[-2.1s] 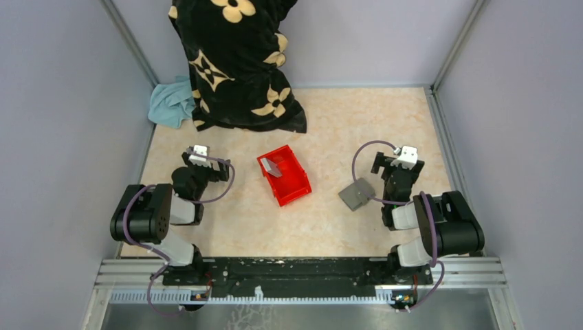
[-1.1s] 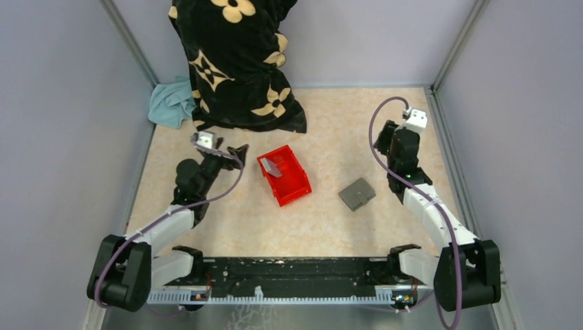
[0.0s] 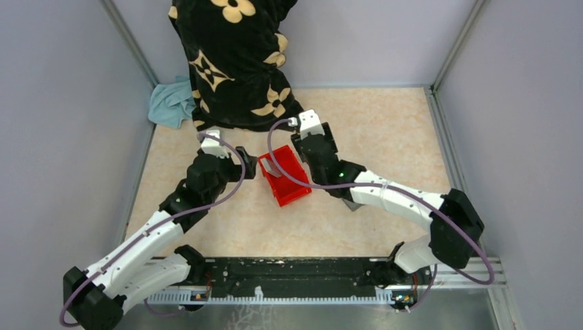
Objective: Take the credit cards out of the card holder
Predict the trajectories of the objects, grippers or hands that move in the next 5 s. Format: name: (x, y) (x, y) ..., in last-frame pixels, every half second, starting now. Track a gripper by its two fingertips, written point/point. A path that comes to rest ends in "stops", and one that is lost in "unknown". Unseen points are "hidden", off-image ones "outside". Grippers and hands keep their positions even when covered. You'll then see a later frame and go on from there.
red plastic bin: (284, 175) (284, 175) (284, 175) (284, 175) (284, 175) (284, 175) (285, 175) (283, 172) (280, 167) stops
robot's left gripper: (230, 158)/(255, 157) (224, 160)/(245, 158) (252, 166)/(269, 166) (251, 164)/(267, 164) (234, 169)/(252, 166) (232, 169)/(251, 166) (231, 169)/(249, 166) (230, 170)/(249, 167) (228, 170)/(247, 167) (226, 170)/(246, 167) (227, 170)/(251, 167)
robot's right gripper: (307, 140)/(323, 134) (296, 133)/(296, 133) (327, 154)/(344, 153) (298, 148)/(305, 146) (284, 151)/(292, 147) (287, 152)/(292, 150) (290, 155)/(293, 154) (290, 153)/(293, 152) (287, 148)/(290, 147) (285, 145)/(287, 144) (279, 143)/(294, 138)

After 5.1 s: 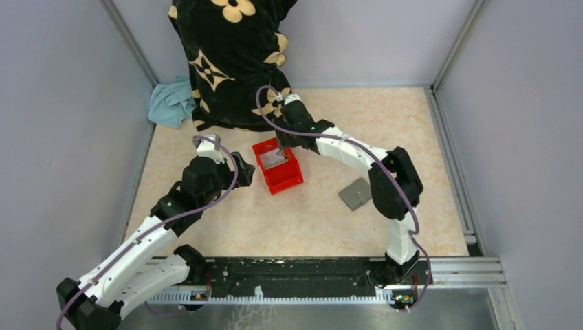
grey card holder: (357, 194) (357, 194) (357, 194) (355, 193) (348, 192) (341, 190) (338, 189) (334, 186) (329, 189) (312, 208) (310, 209)
robot's left gripper: (229, 169)/(252, 167) (265, 173)/(283, 177) (303, 181)/(319, 189) (309, 180)/(324, 188) (307, 181)/(322, 189) (295, 179)/(312, 185) (282, 192)/(300, 199) (268, 189)/(287, 193) (270, 185)/(288, 189) (274, 195)/(288, 201) (289, 203)/(289, 203)
robot's right gripper: (281, 142)/(297, 138) (331, 156)/(345, 157) (350, 184)/(364, 188) (357, 197)/(369, 201) (357, 195)/(357, 195) (350, 197)/(350, 197) (344, 193)/(344, 193) (343, 192)/(343, 192) (338, 193)/(338, 193) (321, 209)/(323, 208) (311, 203)/(321, 199)

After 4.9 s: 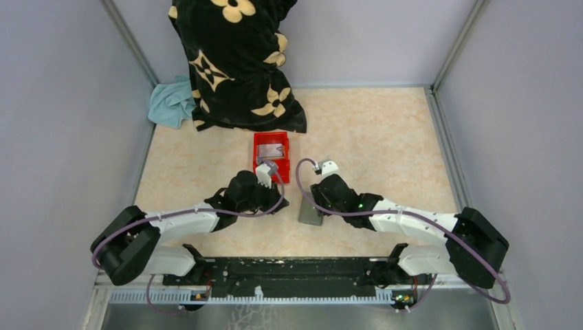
robot's left gripper: (288, 203)/(288, 203) (287, 205)/(287, 205) (285, 205)/(285, 205) (285, 205)/(286, 205) (293, 209)/(294, 210) (301, 219)/(304, 220) stops
robot's right gripper: (315, 204)/(325, 200) (307, 209)/(314, 205) (311, 205)/(311, 205) (307, 209)/(307, 209) (310, 209)/(310, 209) (309, 209)/(309, 209) (308, 207)/(308, 207) (310, 205)/(318, 202) (314, 209)/(322, 205) (318, 207)/(318, 207) (325, 207)/(325, 207)

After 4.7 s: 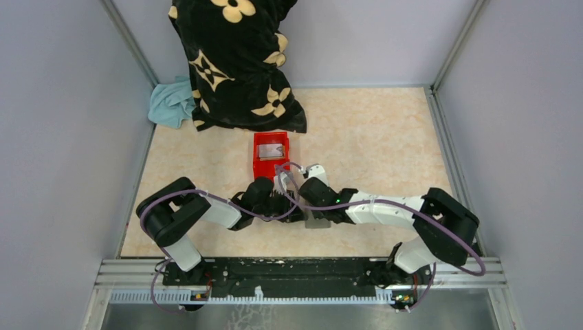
robot's left gripper: (304, 216)/(307, 217) (303, 216)/(306, 217) (298, 206)/(307, 210) (314, 223)/(314, 224) (320, 221)/(320, 221) (318, 223)/(318, 223) (317, 224)/(317, 224) (318, 221)/(318, 221) (314, 224)/(314, 224) stops
robot's right gripper: (318, 207)/(318, 207) (322, 208)/(322, 208) (322, 209)/(322, 209) (320, 210)/(320, 210) (319, 212)/(319, 212) (321, 209)/(321, 209) (320, 208)/(320, 208) (320, 212)/(330, 209) (317, 211)/(328, 206) (321, 208)/(321, 208) (316, 211)/(316, 211)

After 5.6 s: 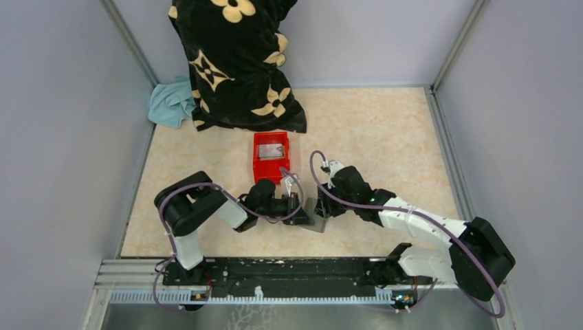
robot's left gripper: (313, 221)/(313, 221) (306, 227)/(307, 227) (306, 226)/(306, 226) (305, 225)/(305, 225) (305, 225)/(306, 225) (305, 224)/(305, 224) (304, 222)/(304, 223) (303, 222)/(303, 222) (303, 222)/(303, 222) (304, 222)/(304, 222) (303, 207)/(308, 210)
robot's right gripper: (315, 211)/(322, 208) (313, 216)/(324, 208) (314, 213)/(318, 210) (311, 213)/(311, 213) (313, 218)/(313, 218) (307, 214)/(314, 210) (312, 223)/(319, 217) (310, 223)/(313, 220) (311, 221)/(312, 221) (316, 216)/(316, 216) (314, 199)/(314, 199)

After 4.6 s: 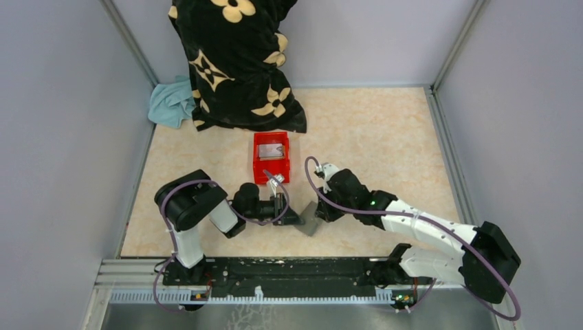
grey card holder: (311, 219) (313, 214) (315, 216) (323, 221) (320, 207) (319, 194) (315, 189) (314, 188) (316, 187) (319, 186) (323, 185)
robot's left gripper: (304, 221)/(304, 221) (303, 204)/(308, 207) (302, 209)/(303, 210) (306, 207)/(307, 208) (303, 209)/(304, 210) (302, 208)/(303, 209) (304, 205)/(305, 206) (301, 209)/(302, 209) (298, 210)/(299, 210) stops
robot's right gripper: (316, 213)/(317, 213) (313, 198)/(314, 197) (323, 205)/(324, 205) (336, 223)/(337, 223) (326, 204)/(326, 204) (328, 192)/(328, 192) (323, 191)/(336, 187) (312, 186)/(325, 184) (303, 180)/(316, 179) (305, 180)/(306, 180) (313, 176)/(313, 176)

